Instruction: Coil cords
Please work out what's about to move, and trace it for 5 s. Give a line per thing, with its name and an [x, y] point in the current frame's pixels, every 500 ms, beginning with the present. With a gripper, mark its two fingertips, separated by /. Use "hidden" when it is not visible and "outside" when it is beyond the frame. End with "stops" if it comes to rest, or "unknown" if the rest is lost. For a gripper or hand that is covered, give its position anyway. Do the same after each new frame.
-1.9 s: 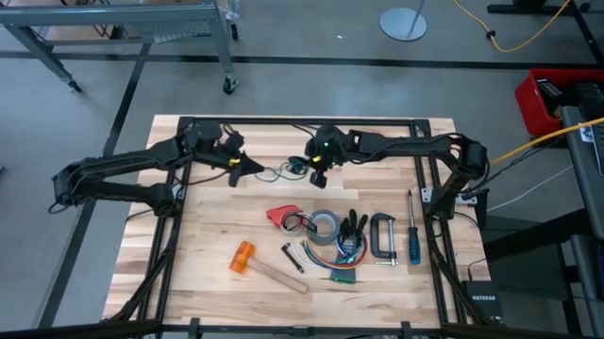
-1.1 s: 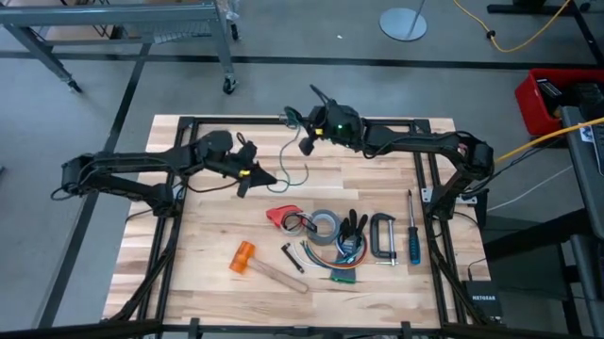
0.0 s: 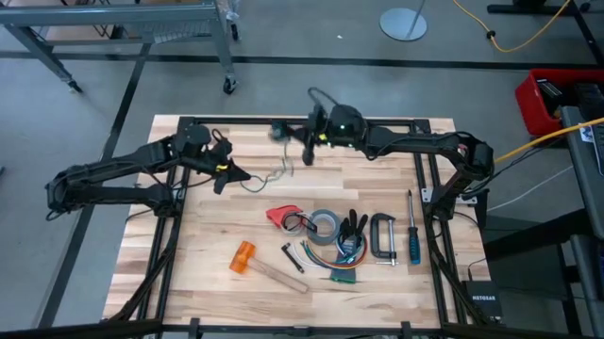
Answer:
black wire spool: [279, 131] [311, 156] [321, 175] [294, 153] [284, 131] [295, 122] [336, 123] [351, 153] [339, 176] [314, 183] [308, 178]
green wire: [271, 171] [276, 169] [267, 173] [254, 173] [256, 174] [265, 180] [297, 170] [311, 186] [306, 195] stops
robot's left gripper: [250, 178]/[250, 178] [258, 173]/[258, 173] [236, 159]/[236, 159] [227, 174]/[227, 174] [239, 177]/[239, 177] [257, 174]/[256, 179] [279, 152]/[279, 160] [299, 158]/[297, 167] [300, 172]/[297, 180] stops
robot's right gripper: [286, 131]/[286, 131] [307, 132]/[307, 132] [331, 171]/[331, 171] [295, 159]/[295, 159] [290, 111]/[290, 110] [297, 125]/[297, 125] [342, 119]/[342, 119] [359, 159]/[359, 159] [345, 178]/[345, 177] [321, 182]/[321, 182] [313, 177]/[313, 177]

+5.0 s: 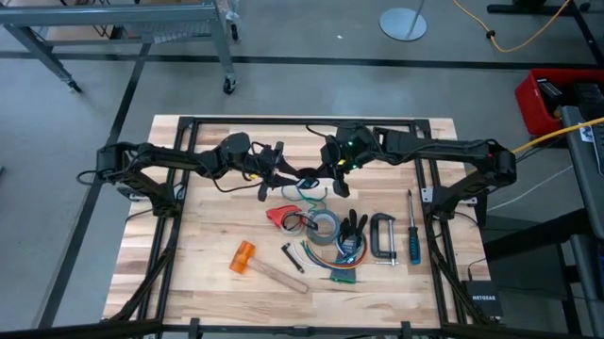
black wire spool: [308, 178] [305, 172] [301, 161] [295, 132] [290, 123] [290, 122] [290, 122] [290, 127] [288, 136] [284, 147] [286, 150]
green wire: [304, 197] [302, 195] [300, 191] [294, 179] [295, 170] [293, 169] [293, 169] [298, 168] [305, 166] stops
robot's left gripper: [301, 176]/[299, 183] [301, 180]/[301, 180] [295, 160]/[295, 160] [290, 130]/[290, 130] [285, 121]/[285, 121] [285, 121]/[285, 121] [285, 121]/[285, 121] [286, 125]/[286, 125] [282, 132]/[282, 132] [278, 147]/[278, 147] [278, 148]/[278, 148]
robot's right gripper: [313, 177]/[313, 177] [313, 178]/[313, 177] [316, 167]/[316, 161] [317, 159]/[318, 153] [303, 163]/[304, 157] [296, 167]/[297, 162] [294, 166]/[295, 160] [297, 164]/[297, 163] [312, 154]/[312, 154] [316, 144]/[316, 144] [310, 148]/[310, 148]

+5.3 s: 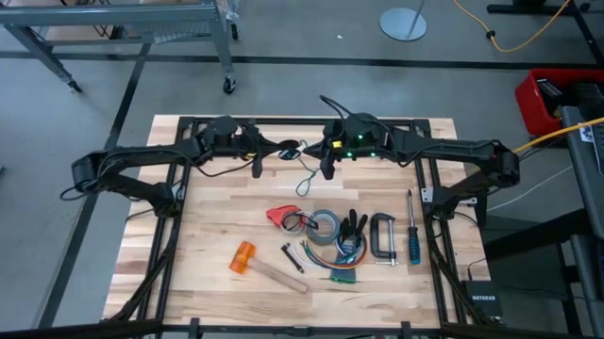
black wire spool: [289, 150] [294, 149] [298, 148] [300, 147] [300, 144] [297, 139] [295, 143] [293, 154] [291, 164] [289, 169] [287, 169]
green wire: [306, 173] [299, 178] [294, 177] [291, 177] [288, 178] [285, 177] [284, 180] [283, 186] [281, 192] [278, 194] [275, 195]
robot's left gripper: [282, 148]/[282, 148] [287, 147]/[287, 147] [292, 149]/[292, 149] [296, 145]/[296, 145] [296, 141]/[296, 141] [293, 136]/[293, 136] [286, 135]/[286, 135] [285, 157]/[285, 157] [285, 160]/[285, 160] [286, 164]/[286, 164] [285, 165]/[285, 165]
robot's right gripper: [304, 152]/[304, 152] [292, 157]/[292, 157] [287, 157]/[287, 157] [287, 155]/[287, 155] [285, 159]/[288, 154] [288, 170]/[289, 163] [302, 167]/[300, 162] [310, 154]/[310, 148] [301, 171]/[301, 163] [296, 166]/[296, 158] [293, 171]/[292, 165]

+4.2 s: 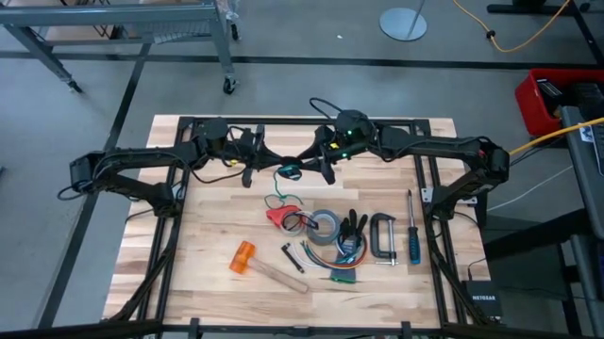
black wire spool: [290, 169] [288, 169] [287, 169] [287, 169] [297, 152] [299, 142] [299, 140] [299, 140] [299, 140] [298, 141] [306, 122]
green wire: [280, 194] [277, 195] [274, 196] [276, 194] [289, 183] [288, 173] [293, 172] [294, 174] [292, 175] [288, 177] [291, 162]
robot's left gripper: [285, 163]/[285, 163] [285, 164]/[285, 164] [285, 165]/[285, 165] [285, 163]/[285, 164] [275, 142]/[274, 148] [282, 152]/[281, 159] [291, 161]/[290, 167] [291, 164]/[290, 170] [293, 162]/[292, 168] [292, 163]/[292, 164] [292, 163]/[291, 169]
robot's right gripper: [298, 167]/[298, 159] [296, 168]/[296, 159] [291, 169]/[291, 167] [292, 168]/[292, 168] [303, 152]/[303, 152] [304, 140]/[304, 140] [304, 140]/[304, 140] [304, 140]/[304, 140] [304, 140]/[304, 140] [302, 143]/[302, 143] [308, 132]/[308, 132]

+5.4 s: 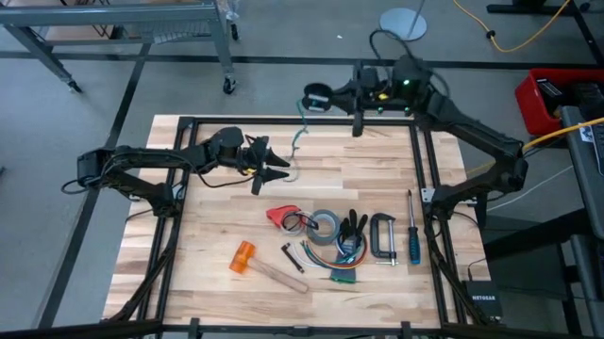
black wire spool: [317, 97] [326, 87] [325, 89] [325, 90] [325, 91] [326, 87] [328, 73] [326, 77] [325, 90] stops
green wire: [297, 143] [306, 151] [300, 148] [301, 151] [302, 144] [299, 147] [308, 125] [306, 132] [304, 150] stops
robot's left gripper: [290, 166]/[289, 175] [291, 156]/[292, 165] [299, 153]/[299, 162] [299, 156]/[299, 158] [299, 156]/[299, 156] [296, 163]/[296, 163] [277, 182]/[277, 182] [286, 169]/[286, 170] [292, 150]/[294, 156] [295, 158]/[296, 163] [297, 152]/[300, 155]
robot's right gripper: [320, 98]/[320, 98] [328, 86]/[328, 86] [327, 88]/[327, 88] [327, 90]/[327, 90] [327, 91]/[327, 91] [328, 85]/[328, 85] [334, 67]/[334, 67] [332, 74]/[332, 74] [328, 93]/[328, 93] stops

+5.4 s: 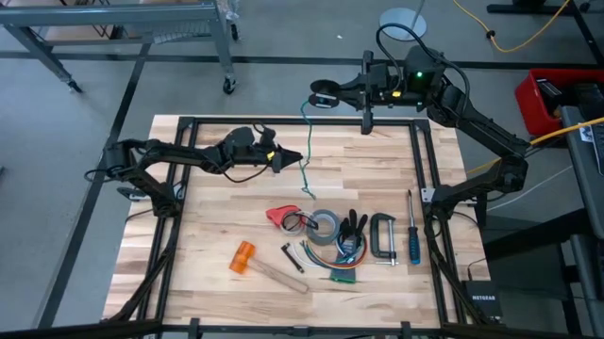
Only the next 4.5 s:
black wire spool: [325, 93] [325, 93] [325, 93] [326, 84] [345, 53] [373, 35] [364, 46] [331, 69] [303, 90] [314, 113]
green wire: [306, 154] [306, 145] [306, 148] [306, 142] [312, 124] [313, 111] [312, 114] [314, 123] [304, 133] [304, 142]
robot's left gripper: [301, 155]/[303, 158] [302, 156]/[303, 158] [302, 156]/[303, 159] [302, 156]/[302, 156] [293, 154]/[293, 154] [265, 173]/[265, 173] [264, 177]/[265, 179] [286, 169]/[287, 174] [300, 158]/[301, 164] [288, 139]/[289, 145]
robot's right gripper: [328, 92]/[328, 92] [328, 92]/[328, 92] [328, 92]/[328, 92] [328, 87]/[328, 87] [348, 53]/[348, 53] [388, 26]/[388, 26] [373, 43]/[373, 43] [337, 69]/[337, 69] [309, 88]/[309, 88] [319, 114]/[319, 114]

